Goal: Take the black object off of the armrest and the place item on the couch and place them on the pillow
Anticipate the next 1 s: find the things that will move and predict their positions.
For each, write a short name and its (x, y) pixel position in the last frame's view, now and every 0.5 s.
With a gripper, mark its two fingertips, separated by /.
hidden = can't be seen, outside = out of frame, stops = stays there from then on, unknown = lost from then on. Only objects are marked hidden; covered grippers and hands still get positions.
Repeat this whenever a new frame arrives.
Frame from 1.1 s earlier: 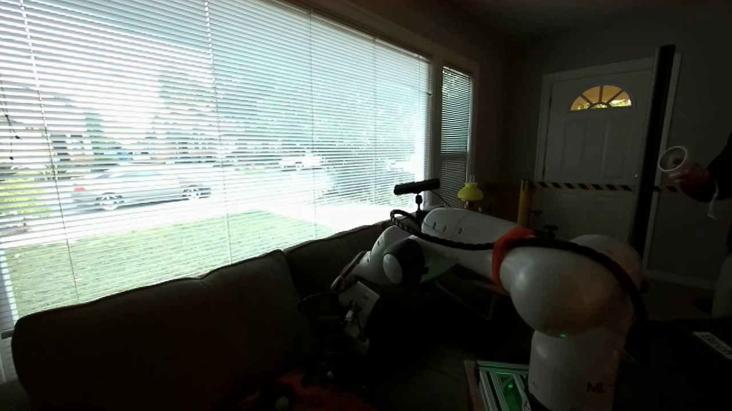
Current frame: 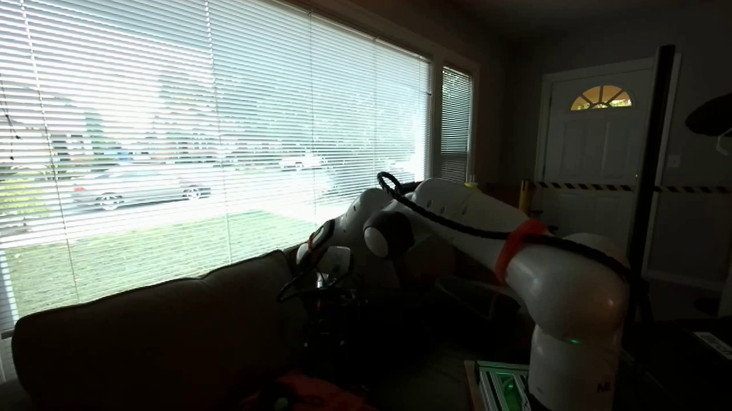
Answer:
gripper: (339, 354)/(312, 356) (351, 337)/(322, 347) (361, 327)/(336, 345)

